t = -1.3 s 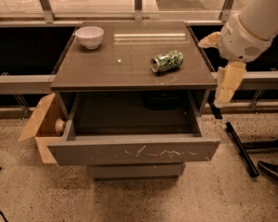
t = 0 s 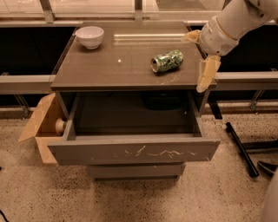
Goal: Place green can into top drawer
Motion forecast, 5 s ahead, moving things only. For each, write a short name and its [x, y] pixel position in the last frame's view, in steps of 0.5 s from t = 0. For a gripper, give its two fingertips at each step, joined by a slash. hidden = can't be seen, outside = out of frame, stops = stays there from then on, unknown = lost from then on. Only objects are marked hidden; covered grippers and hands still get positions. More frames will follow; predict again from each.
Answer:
green can: [167, 61] [167, 61] [167, 61] [167, 61] [167, 61] [167, 61] [167, 62] [167, 64] [167, 62] [166, 59] [161, 69]
robot gripper with yellow fingers: [199, 91]/[182, 39] [196, 87]/[180, 37] [192, 83]/[178, 35] [186, 82]/[175, 35] [180, 81]/[172, 36] [174, 82]/[169, 38] [169, 79]/[164, 45] [164, 74]/[160, 54] [163, 70]/[160, 53] [162, 66]/[159, 49] [156, 76]/[154, 59]

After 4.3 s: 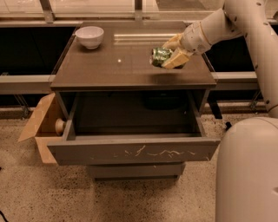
green can: [168, 59] [162, 64] [157, 78] [157, 80] [156, 85] [154, 88] [153, 91] [150, 94] [146, 95] [145, 104] [147, 115]
robot gripper with yellow fingers: [163, 66]/[160, 49] [158, 71]/[155, 54] [152, 85]/[150, 69] [152, 87]/[150, 71] [151, 92]/[149, 76] [150, 95]/[147, 79] [148, 98]/[146, 82] [145, 101]/[143, 84] [142, 103]/[139, 85] [140, 111]/[137, 94] [142, 121]/[140, 104]

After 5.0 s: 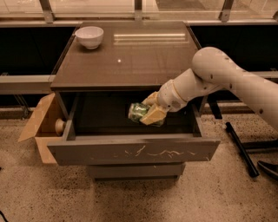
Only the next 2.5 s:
green can: [147, 115] [151, 121] [156, 122] [157, 127] [158, 133] [159, 136]
robot gripper with yellow fingers: [142, 121]/[140, 104] [146, 127]/[145, 111] [150, 127]/[150, 113] [154, 130]/[157, 107] [158, 132]/[163, 100] [160, 134]/[167, 95]

